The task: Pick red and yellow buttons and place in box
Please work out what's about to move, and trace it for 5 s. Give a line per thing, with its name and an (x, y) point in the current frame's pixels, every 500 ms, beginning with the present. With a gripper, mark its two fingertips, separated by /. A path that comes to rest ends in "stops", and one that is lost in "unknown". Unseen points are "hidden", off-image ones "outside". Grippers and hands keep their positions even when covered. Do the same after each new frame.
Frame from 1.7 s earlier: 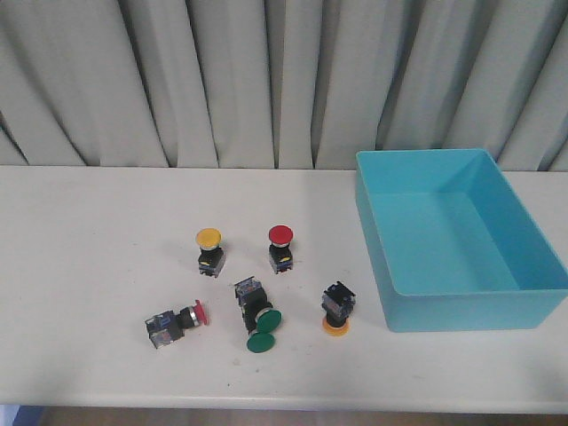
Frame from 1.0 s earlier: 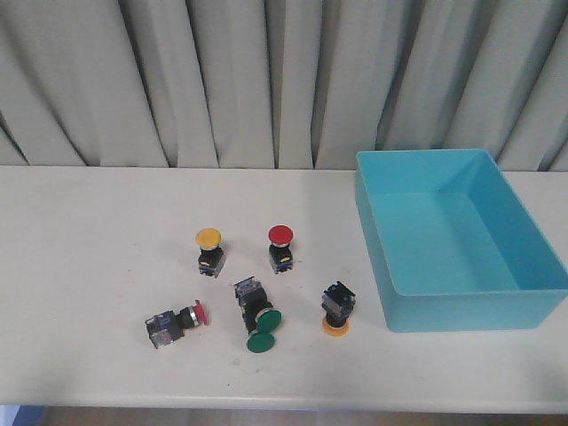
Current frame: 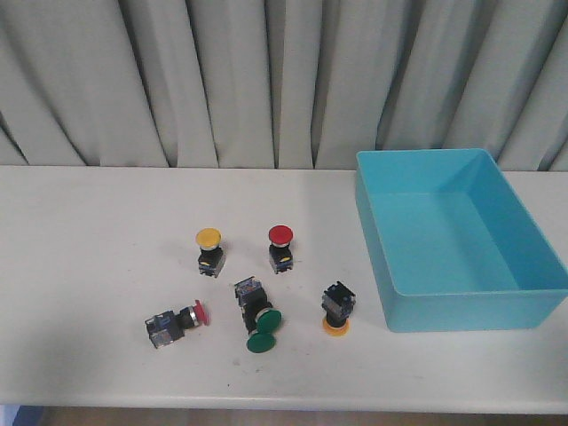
red push button: (280, 248) (280, 248) (280, 248) (280, 248) (280, 248) (280, 248) (281, 249) (282, 244) (283, 218) (276, 199) (245, 235)
robot's left gripper: outside outside outside (134, 235)/(164, 265) (225, 230)/(246, 255) (266, 223)/(283, 246) (280, 236)/(297, 259) (283, 242)/(294, 257) (284, 206)/(295, 221) (281, 176)/(296, 191) (232, 214)/(253, 229)

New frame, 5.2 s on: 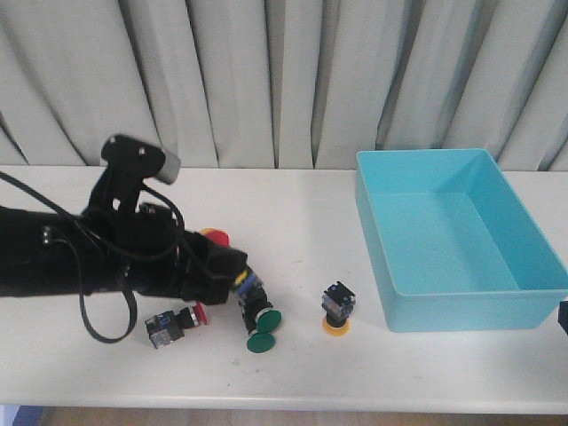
red push button: (232, 262) (264, 264) (264, 264) (264, 264) (264, 264) (264, 264) hidden (351, 233) (463, 224) (476, 252) (465, 268)
robot's left gripper: (219, 246)/(241, 258) (250, 252)/(271, 254) (250, 250)/(271, 252) (250, 250)/(271, 252) (250, 250)/(271, 252) (250, 250)/(271, 252) (249, 250)/(272, 252) (245, 251)/(275, 255) (240, 260)/(271, 269) (237, 265)/(267, 276) (237, 265)/(267, 277)
robot's right gripper: outside outside (564, 313)/outside (374, 337)/(397, 287) (264, 302)/(282, 255) (260, 295)/(274, 264) (261, 291)/(273, 264) (312, 275)/(325, 255) (457, 248)/(476, 241) (467, 267)/(486, 264) (454, 281)/(479, 278)

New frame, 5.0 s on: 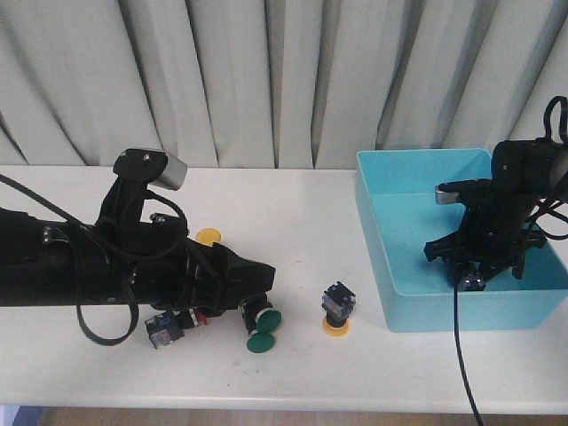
yellow push button: (209, 252) (209, 252) (209, 252) (209, 252) (209, 252) (209, 252) (209, 253) (204, 246) (176, 184) (169, 243) (204, 290)
robot's left gripper: (237, 265)/(267, 277) (236, 265)/(267, 277) (233, 267)/(262, 281) (212, 273)/(239, 298) (183, 237)/(211, 259) (194, 227)/(220, 243) (206, 241)/(229, 255) (202, 241)/(220, 251) (169, 171)/(192, 181) (138, 202)/(165, 211) (188, 289)/(211, 297)
robot's right gripper: (454, 281)/(479, 278) (452, 211)/(478, 208) (426, 281)/(454, 267) (409, 337)/(445, 313) (400, 321)/(442, 295) stops

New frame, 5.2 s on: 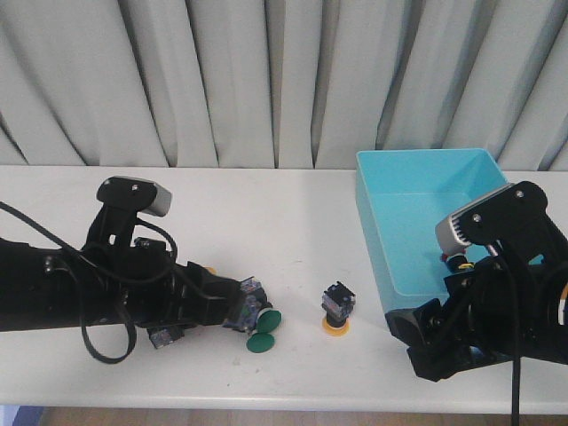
yellow push button: (225, 301) (260, 291) (268, 289) (274, 292) (274, 290) (274, 290) (319, 259) (423, 189) (434, 217) (425, 247) (417, 264)
robot's left gripper: (211, 285)/(233, 293) (247, 273)/(266, 278) (253, 272)/(272, 275) (260, 276)/(279, 278) (261, 274)/(279, 276) (261, 274)/(280, 276) (250, 273)/(281, 280) (241, 278)/(272, 291) (233, 288)/(263, 310) stops
robot's right gripper: (399, 319)/(442, 292) (396, 320)/(438, 294) (342, 357)/(355, 298) (286, 339)/(297, 278) (271, 323)/(282, 277) (272, 316)/(280, 281) (287, 289)/(299, 257) (406, 214)/(430, 202) (410, 228)/(430, 225) (417, 267)/(435, 266) (411, 269)/(436, 267)

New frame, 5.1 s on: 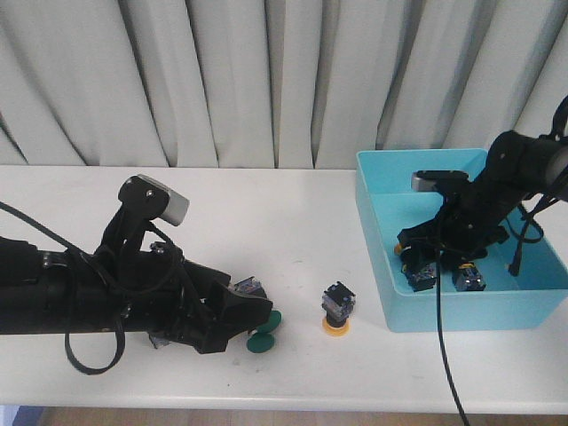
robot's left gripper: (232, 288)/(263, 310) (232, 288)/(263, 310) (231, 285)/(261, 306) (232, 281)/(254, 296) (238, 279)/(238, 279) (238, 279)/(238, 279) (156, 263)/(156, 263) outside outside outside outside
robot's right gripper: (412, 269)/(437, 268) (449, 239)/(480, 235) (512, 323)/(549, 309) (520, 331)/(549, 320) (533, 326)/(533, 326) stops

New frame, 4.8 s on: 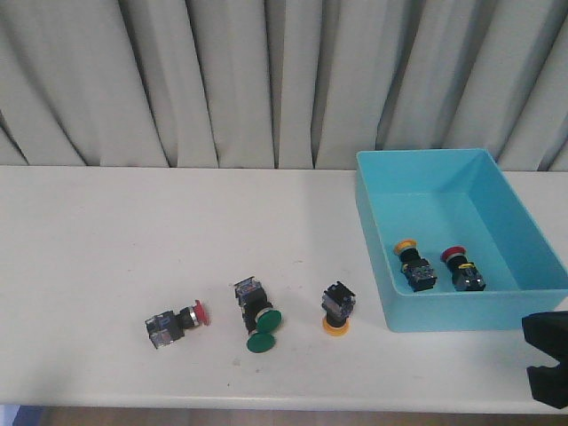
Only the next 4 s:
robot's right gripper: (532, 330)/(532, 330) (566, 316)/(566, 316) outside outside outside stops

